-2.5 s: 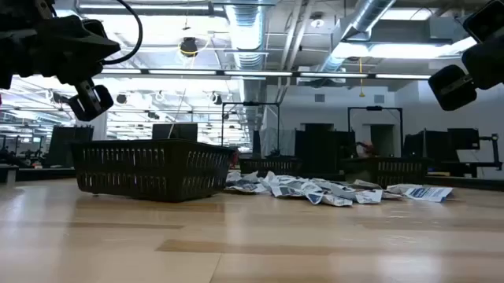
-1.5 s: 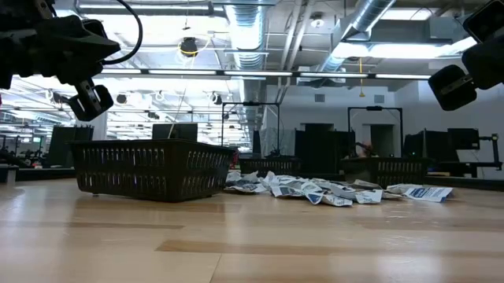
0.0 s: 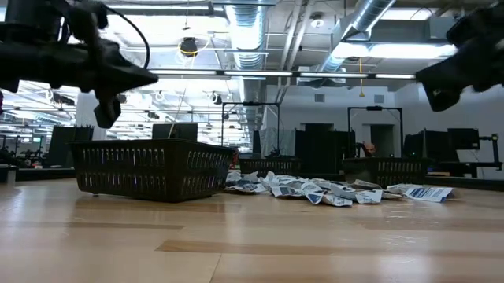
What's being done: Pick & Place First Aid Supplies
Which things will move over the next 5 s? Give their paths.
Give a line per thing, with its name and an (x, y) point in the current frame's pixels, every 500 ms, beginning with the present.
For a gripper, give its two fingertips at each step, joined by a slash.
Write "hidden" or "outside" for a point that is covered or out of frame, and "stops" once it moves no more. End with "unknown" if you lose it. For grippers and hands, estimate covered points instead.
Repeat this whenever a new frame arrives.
robot's left gripper: (159, 82)/(159, 81) (164, 87)/(164, 86) (165, 68)/(165, 68) (167, 32)/(167, 31) (202, 48)/(202, 47) (197, 49)/(197, 49) (194, 44)/(194, 44) stops
robot's right gripper: (410, 81)/(410, 81) (393, 86)/(393, 86) (399, 65)/(399, 65) (386, 53)/(386, 53) (369, 54)/(369, 54) (402, 79)/(402, 79) (453, 129)/(453, 129) (469, 178)/(448, 175) (468, 203)/(440, 194) (461, 202)/(443, 195) (460, 201)/(451, 198)

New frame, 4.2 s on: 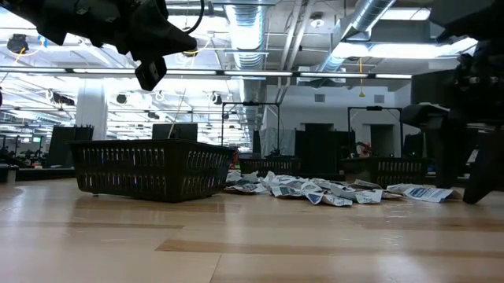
white packet with blue print: (428, 194) (430, 195) (432, 196) (433, 197) (433, 197) (433, 197) (438, 199) (437, 201) (436, 201) (419, 176) (371, 113)
robot's right gripper: (464, 203)/(440, 194) (459, 201)/(446, 196) (465, 201)/(463, 200) (454, 173)/(454, 173) (442, 165)/(433, 164) (444, 187)/(423, 182) (441, 196)/(425, 193) (451, 230)/(437, 224) (451, 226)/(450, 226) (428, 187)/(427, 187) (370, 115)/(370, 115)

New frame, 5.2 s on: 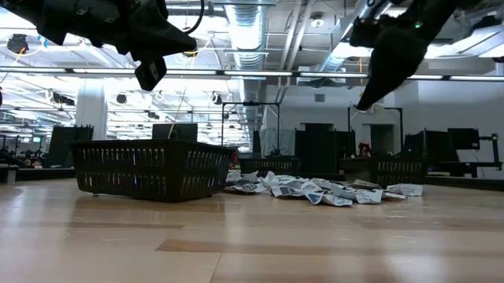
white packet with blue print: (367, 108) (376, 130) hidden hidden hidden hidden hidden hidden hidden hidden hidden
white first aid packet: (405, 189) (405, 189) (405, 189) (405, 189) (405, 189) (405, 189) (408, 190) (404, 175) (372, 116) (374, 124) hidden
robot's right gripper: (359, 110)/(359, 110) (369, 133)/(369, 132) (372, 134)/(374, 134) (381, 124)/(376, 125) (403, 139)/(396, 141) (416, 188)/(408, 186) (423, 205)/(418, 203) (417, 170)/(417, 170) (377, 108)/(377, 108) (376, 125)/(376, 125) (382, 154)/(382, 154)

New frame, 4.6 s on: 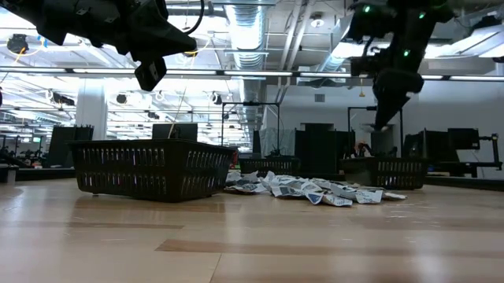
white first aid packet: (388, 195) (388, 195) (388, 195) (388, 195) (388, 195) (388, 195) (388, 195) (390, 189) (396, 186) (365, 127) (371, 123)
robot's right gripper: (376, 131)/(376, 131) (382, 156)/(382, 156) (382, 157)/(381, 156) (367, 140)/(362, 139) (384, 167)/(373, 166) (370, 176)/(360, 174) (368, 175)/(359, 174) (372, 208)/(364, 205) (374, 193)/(374, 193) (350, 130)/(350, 130) (361, 128)/(361, 128)

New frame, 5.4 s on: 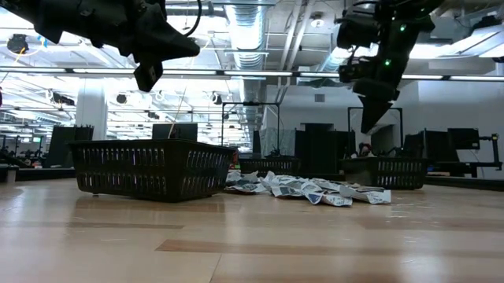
white first aid packet: (366, 189) (366, 189) (366, 189) (366, 189) (366, 189) (366, 189) (367, 189) (370, 186) (376, 172) (380, 149) (384, 126)
robot's left gripper: (198, 51)/(198, 50) (200, 57)/(200, 56) (203, 64)/(203, 64) (203, 64)/(203, 63) (197, 65)/(197, 65) (197, 74)/(197, 74) (196, 91)/(196, 90) (196, 90)/(196, 90) (180, 62)/(180, 61) (137, 73)/(136, 72) (113, 114)/(113, 114)
robot's right gripper: (363, 133)/(363, 133) (363, 136)/(364, 136) (337, 124)/(336, 123) (333, 110)/(328, 110) (347, 106)/(344, 108) (366, 129)/(363, 129) (375, 185)/(371, 183) (378, 199)/(377, 199) (376, 166)/(376, 166) (370, 120)/(370, 120) (381, 97)/(381, 97)

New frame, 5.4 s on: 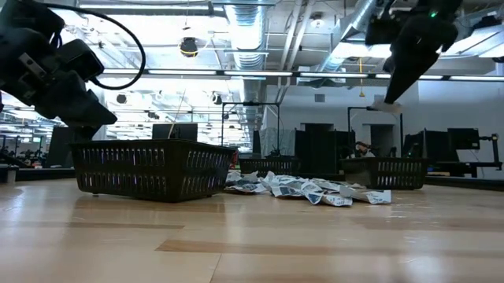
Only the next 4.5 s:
white first aid packet: (387, 107) (383, 131) (380, 150) hidden hidden hidden hidden hidden hidden hidden
robot's left gripper: (113, 119)/(112, 118) (113, 119)/(113, 118) (114, 117)/(113, 117) (115, 114)/(115, 113) (107, 102)/(107, 102) (108, 83)/(108, 82) (106, 68)/(106, 67) (107, 72)/(106, 71) (106, 86)/(105, 85) (108, 60)/(108, 60)
robot's right gripper: (387, 104)/(387, 104) (376, 140)/(376, 140) (377, 141)/(376, 141) (373, 140)/(372, 139) (374, 139)/(372, 138) (375, 139)/(373, 139) (373, 123)/(371, 123) (372, 116)/(371, 117) (360, 108)/(358, 109) (343, 81)/(339, 84)

